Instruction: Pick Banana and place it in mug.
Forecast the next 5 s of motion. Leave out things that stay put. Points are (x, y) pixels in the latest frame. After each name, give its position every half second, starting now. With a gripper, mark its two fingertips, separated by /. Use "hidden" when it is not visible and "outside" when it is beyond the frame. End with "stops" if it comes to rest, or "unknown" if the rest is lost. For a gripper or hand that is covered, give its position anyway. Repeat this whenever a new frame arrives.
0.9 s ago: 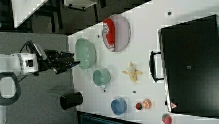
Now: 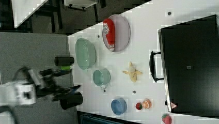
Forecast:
peeled toy banana: (132, 72) (132, 72) (132, 72) (132, 72) (131, 72) (127, 72) (115, 73) (95, 78) (82, 84) (76, 87) (84, 85)
black robot gripper: (80, 85)/(71, 72) (104, 83)/(95, 72) (124, 79)/(114, 71) (129, 75)/(121, 70) (134, 73)/(128, 69) (133, 72)/(128, 69) (120, 73)/(115, 70) (100, 78)/(94, 75) (87, 83)/(81, 80) (80, 87)/(75, 84) (87, 85)/(83, 82)

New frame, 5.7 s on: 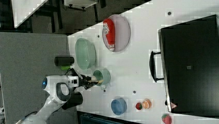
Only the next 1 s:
peeled toy banana: (95, 81) (98, 79) (100, 77)

